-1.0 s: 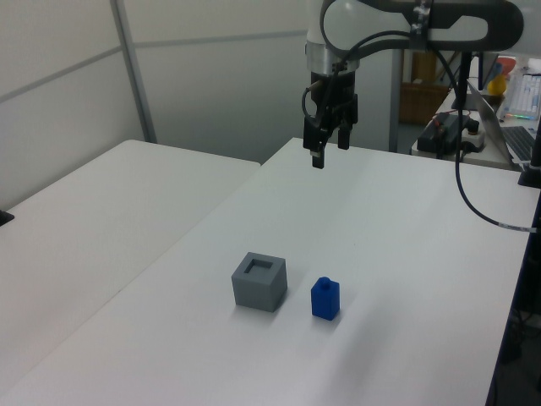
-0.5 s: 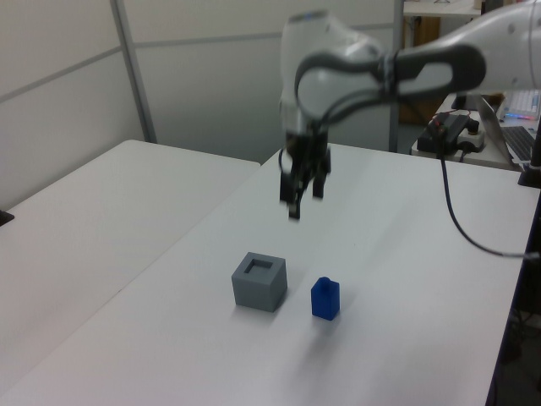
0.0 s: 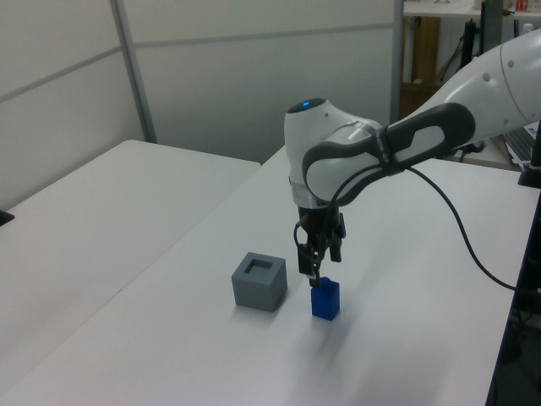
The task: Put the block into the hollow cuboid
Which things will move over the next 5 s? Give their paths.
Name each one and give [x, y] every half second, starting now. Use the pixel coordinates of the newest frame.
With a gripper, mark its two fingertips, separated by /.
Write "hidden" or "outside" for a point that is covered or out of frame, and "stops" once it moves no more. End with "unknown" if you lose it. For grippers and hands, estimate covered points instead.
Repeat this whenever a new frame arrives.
blue block: [325, 299] [325, 299] [325, 291] [298, 233] [270, 243] [258, 246] [252, 254] [255, 255] [260, 257] stops
gripper: [335, 261]/[315, 284] [335, 284]/[318, 304] [332, 284]/[321, 297] [309, 224]/[299, 235] [281, 234]/[271, 245] [266, 235]/[257, 248] [260, 243]/[251, 256] [263, 245]/[254, 258] [267, 248]/[259, 261] [272, 248]/[262, 260] [272, 248]/[261, 261]

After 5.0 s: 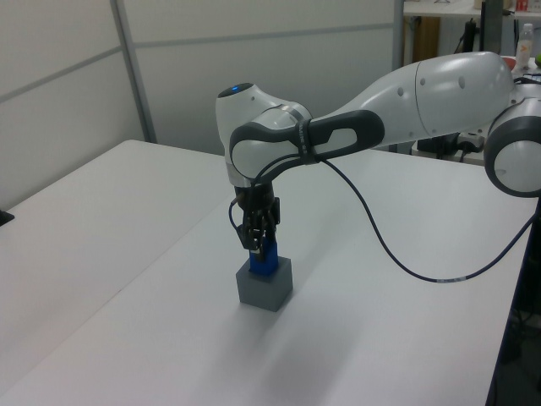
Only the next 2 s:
gripper: [272, 248]/[262, 260] [279, 221]/[259, 243] [321, 154]/[298, 174] [334, 153]/[311, 172] [333, 156]/[309, 175]

